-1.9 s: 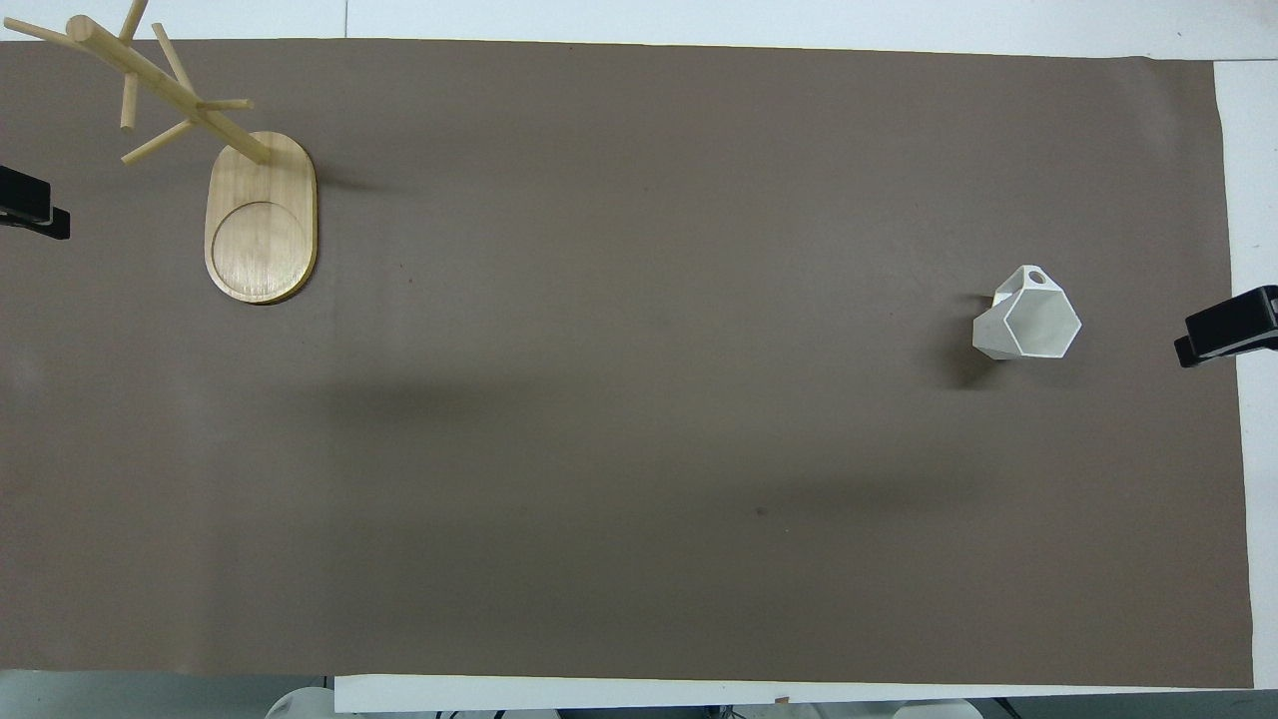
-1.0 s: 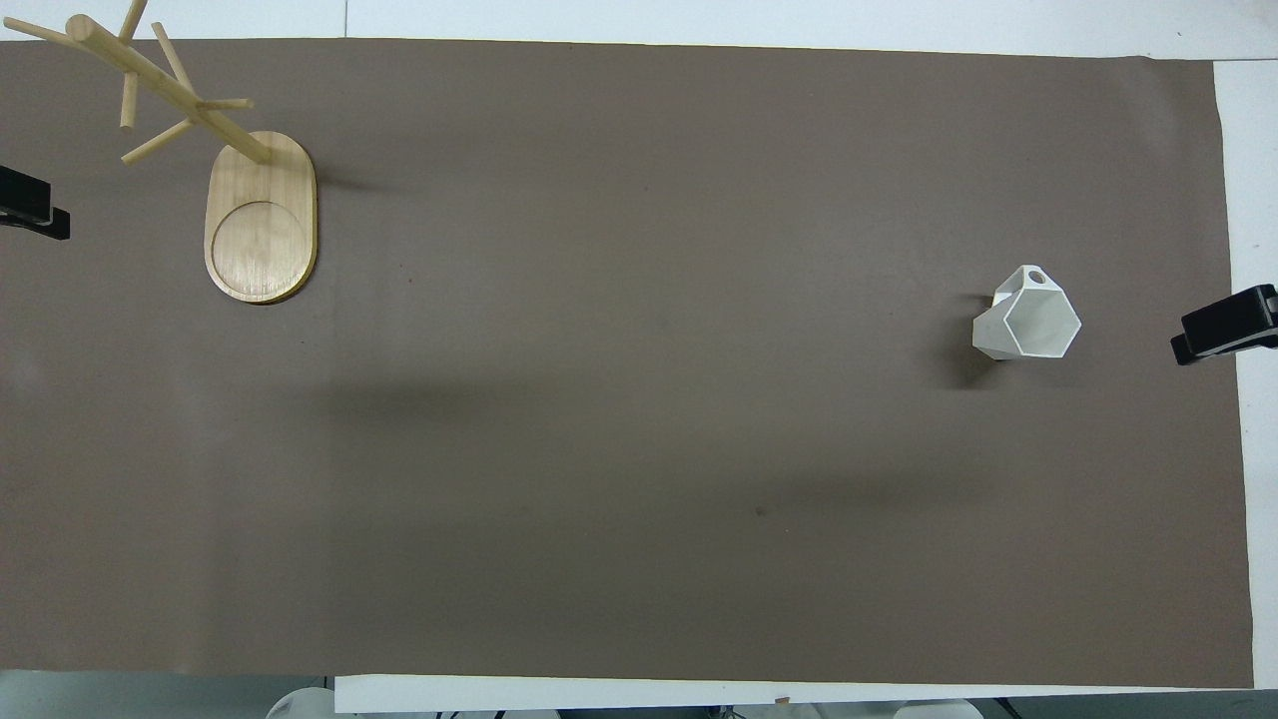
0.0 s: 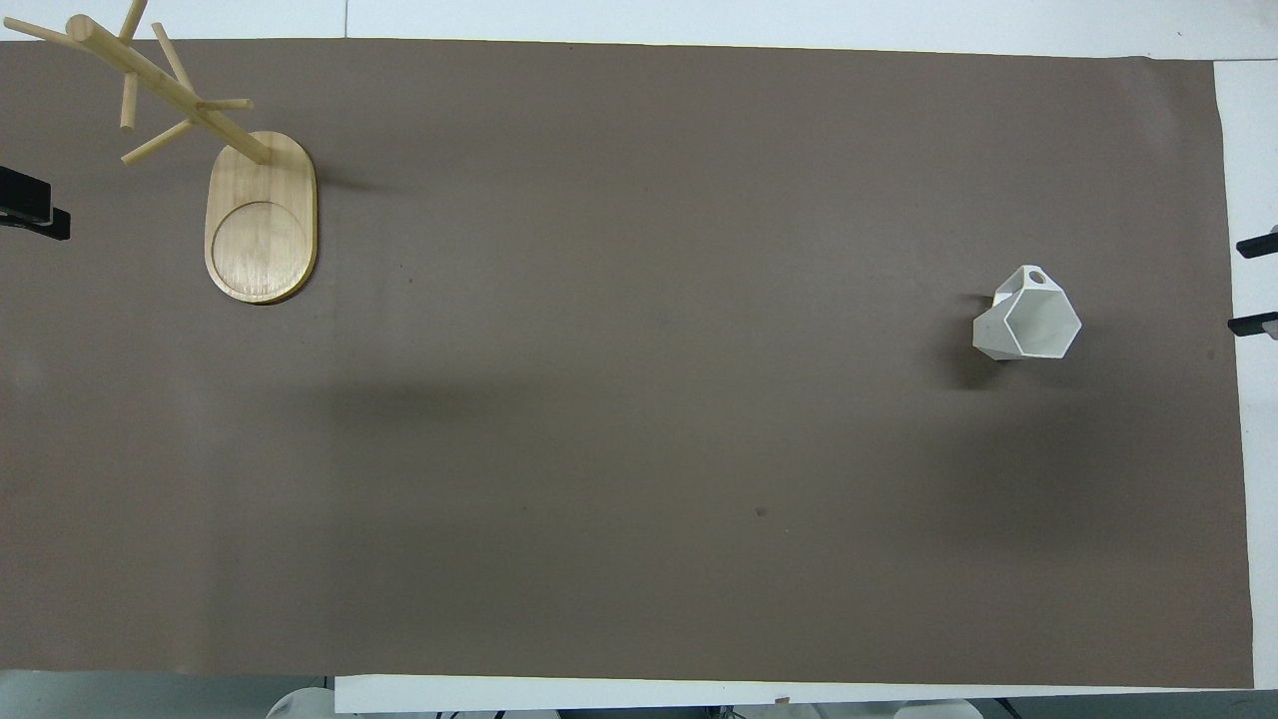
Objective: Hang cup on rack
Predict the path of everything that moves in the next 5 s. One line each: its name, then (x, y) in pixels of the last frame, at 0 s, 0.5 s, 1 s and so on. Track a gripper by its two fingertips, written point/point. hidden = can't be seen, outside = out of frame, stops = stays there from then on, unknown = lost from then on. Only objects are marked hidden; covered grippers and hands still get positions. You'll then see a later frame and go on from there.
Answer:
white hexagonal cup: (1028, 316) (1028, 316) (1028, 316) (1028, 316) (1028, 316) (1028, 316) (1026, 314) (1019, 315) (949, 268) (780, 226) (643, 216)
robot's left gripper: (51, 224)/outside (51, 224)/outside (51, 224)/outside (51, 224)/outside (51, 224)/outside (51, 224)/outside (51, 224)/outside (51, 224)/outside (51, 224)/outside (56, 225)/outside (294, 238)/(195, 276)
robot's right gripper: (1235, 253)/(1229, 324) (1125, 282)/(1135, 349) (1069, 294)/(1078, 364) (1034, 289)/(1047, 360) (1018, 294)/(1032, 364) (1009, 300)/(1022, 370) (1002, 296)/(1016, 366) (982, 301)/(995, 361) (929, 273)/(944, 332) (720, 205)/(726, 271) (620, 205)/(616, 269)

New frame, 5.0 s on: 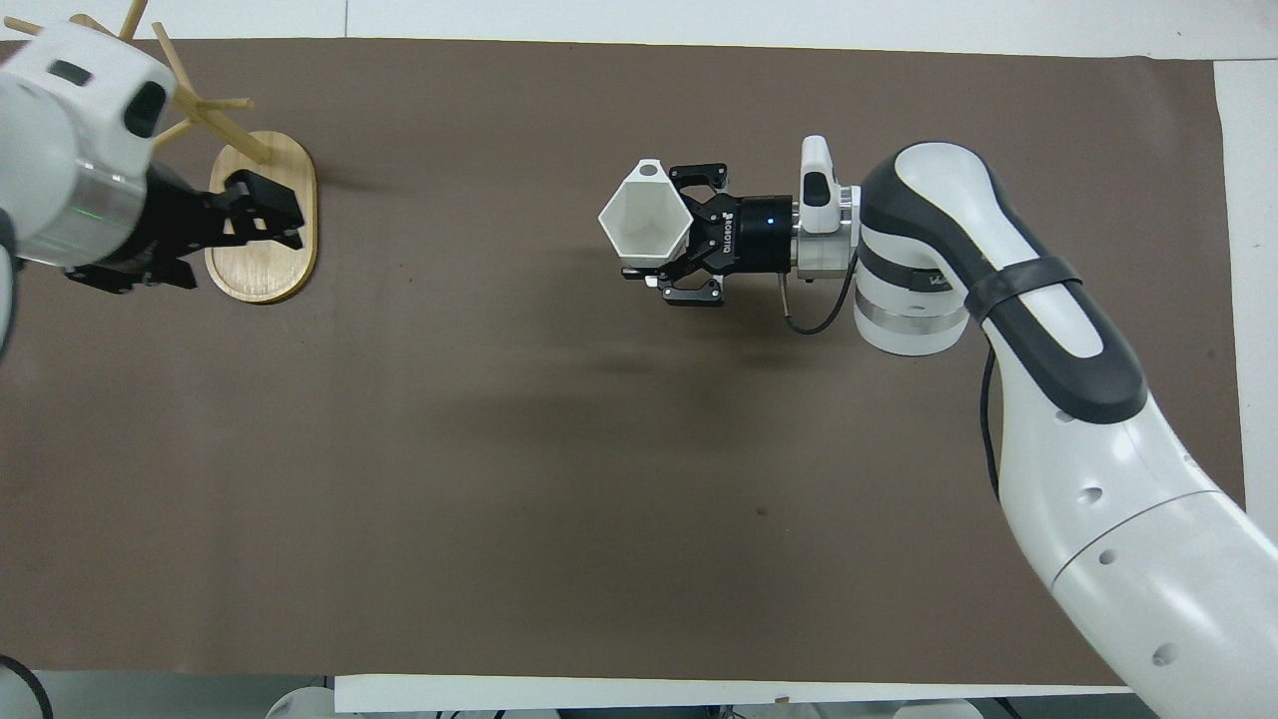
white hexagonal cup: (645, 216) (590, 231) (593, 230) (593, 230) (593, 228) (583, 221) (488, 144) (384, 96) (332, 106) (283, 124) (255, 134)
robot's left gripper: (282, 235)/(183, 272) (474, 235)/(391, 281) (534, 219)/(457, 263) (562, 227)/(503, 258) (559, 251)/(557, 253) (556, 247)/(553, 249) (472, 176)/(470, 178) (353, 119)/(352, 121) (311, 144)/(310, 147) (262, 162)/(261, 165) (234, 172)/(233, 175)
robot's right gripper: (624, 204)/(620, 268) (577, 219)/(569, 282) (581, 216)/(572, 279) (580, 216)/(571, 279) (579, 213)/(568, 275) (601, 203)/(588, 280) (774, 205)/(776, 283) (957, 249)/(974, 329) (1106, 260)/(1107, 344) (1206, 257)/(1155, 329) outside/(1181, 314)

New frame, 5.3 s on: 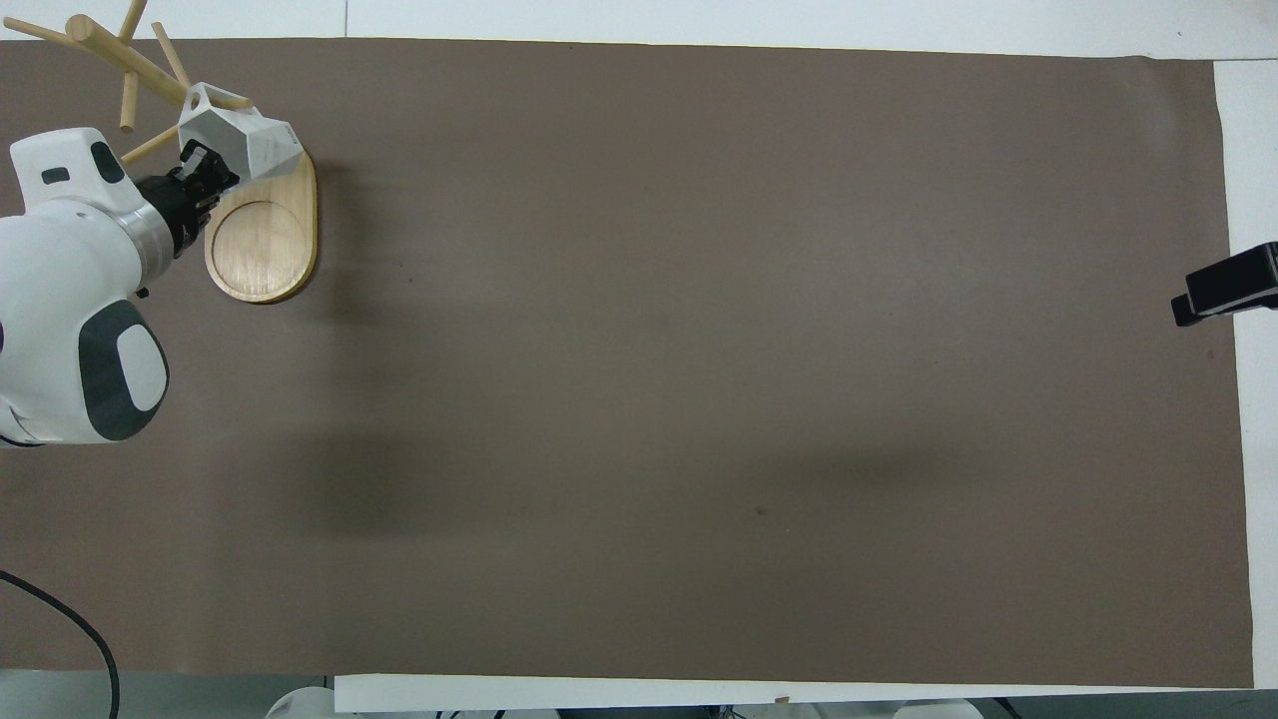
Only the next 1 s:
robot's left gripper: (222, 172)/(219, 178) (233, 170)/(211, 221) (198, 223)/(141, 284)

